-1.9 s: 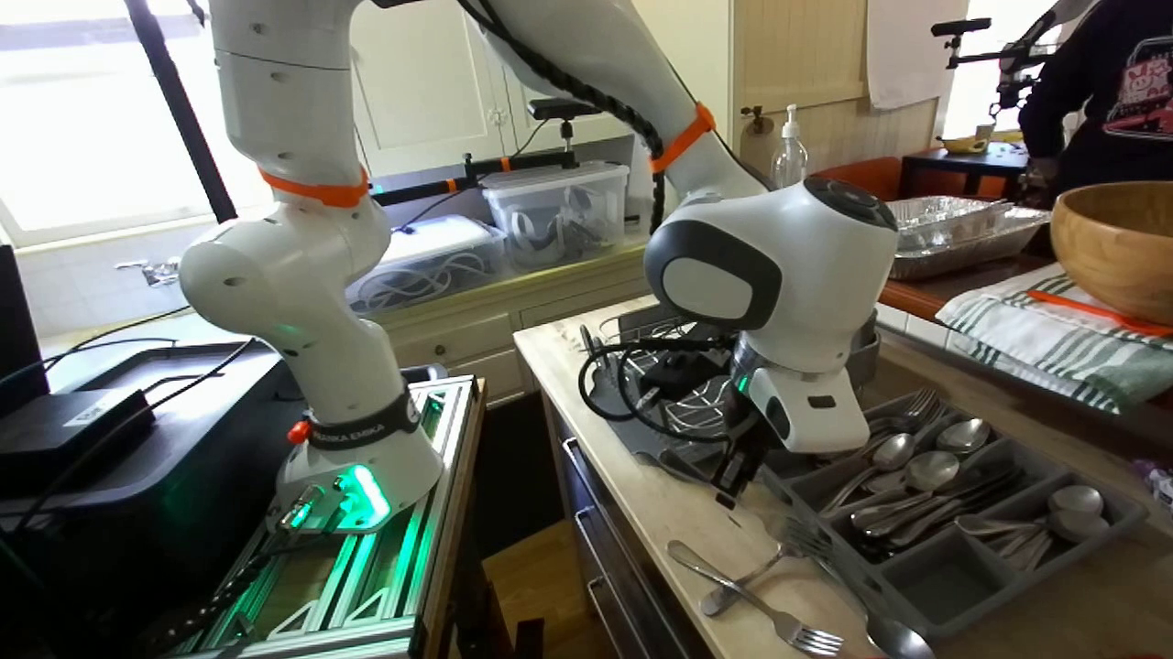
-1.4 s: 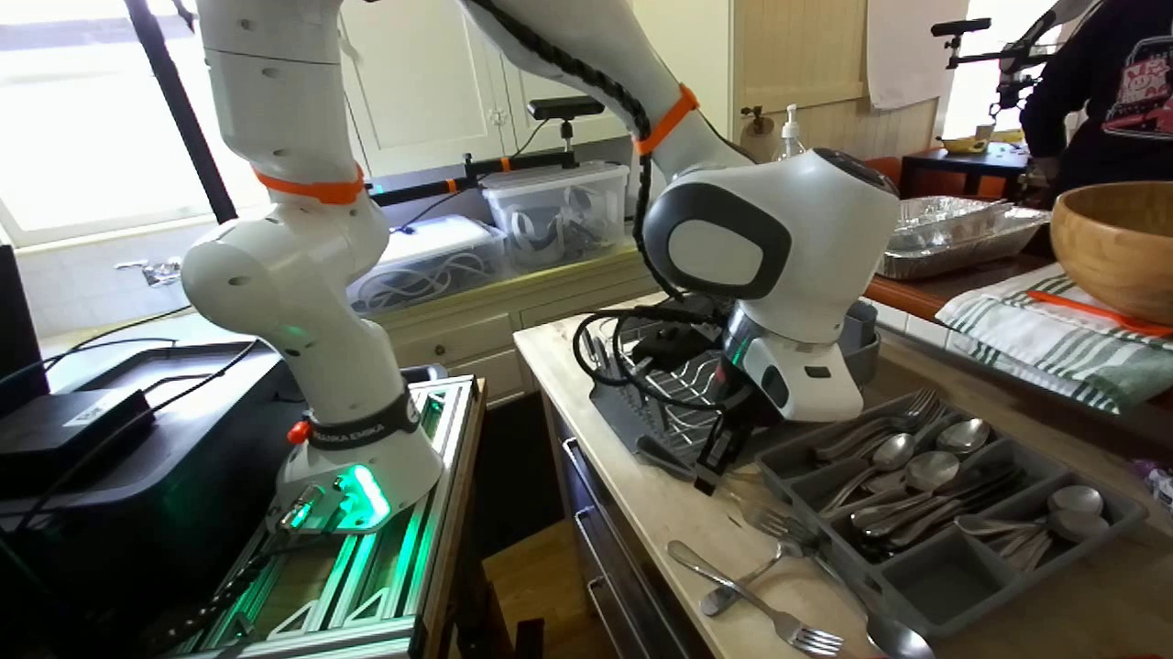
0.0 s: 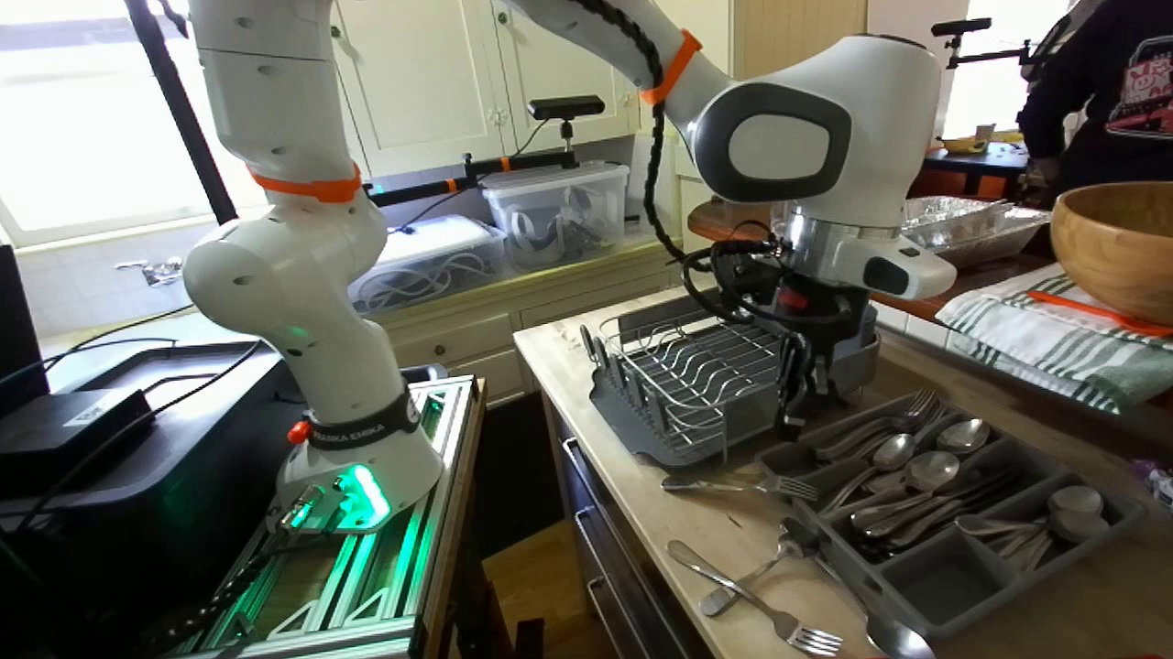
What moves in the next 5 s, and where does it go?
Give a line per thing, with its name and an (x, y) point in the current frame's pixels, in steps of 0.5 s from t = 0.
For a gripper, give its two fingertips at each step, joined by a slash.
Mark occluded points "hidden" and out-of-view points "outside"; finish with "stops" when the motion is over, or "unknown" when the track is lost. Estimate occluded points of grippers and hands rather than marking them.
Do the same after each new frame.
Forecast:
gripper: (785, 442)/(783, 436) (789, 463)/(784, 447) (752, 483)/(751, 435) (726, 499)/(728, 443) (732, 506)/(734, 448) (731, 522)/(735, 461) (733, 540)/(738, 476) (746, 543)/(749, 477) (748, 547)/(750, 485) (756, 542)/(757, 495) (762, 526)/(762, 517)

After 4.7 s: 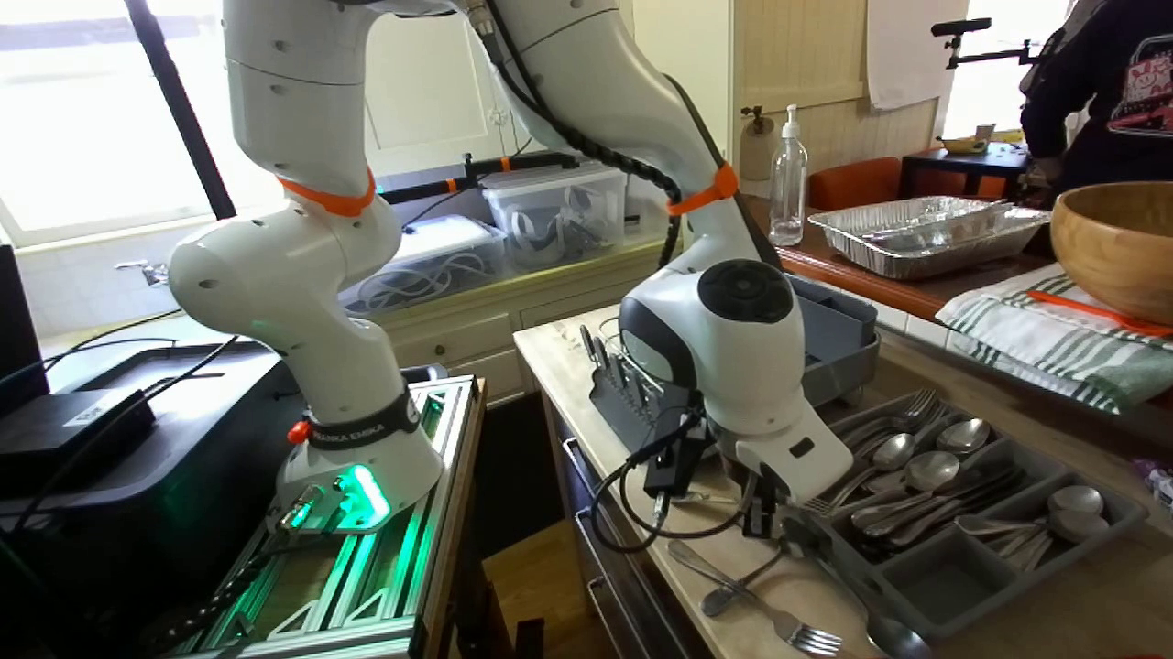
silver fork: (746, 494) (751, 506) (757, 494) (762, 481) (774, 464) (806, 440) (837, 417) (844, 415) (846, 417) (849, 419) (857, 424)
gripper: (760, 537)/(761, 506) (762, 523)/(762, 519) (756, 527)/(756, 523) (761, 518)/(761, 514) (786, 485)/(785, 481) (842, 449)/(840, 445) (855, 437)/(853, 433) (845, 427)/(843, 424) (834, 424)/(831, 421) (848, 428)/(845, 426) (858, 428)/(854, 425)

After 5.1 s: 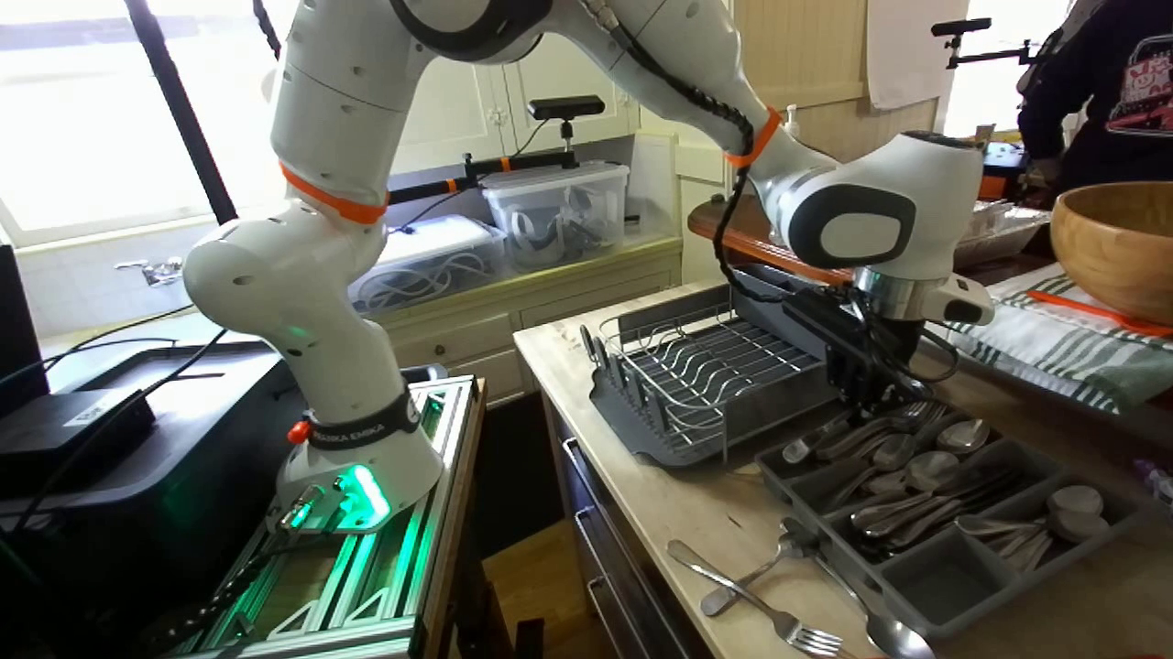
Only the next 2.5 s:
silver fork: (858, 425) (862, 435) (867, 445) stops
gripper: (858, 428)/(855, 425) (873, 436)/(847, 416) (899, 434)/(846, 395) (903, 423)/(853, 384) (891, 407)/(858, 365) (850, 403)/(834, 360)

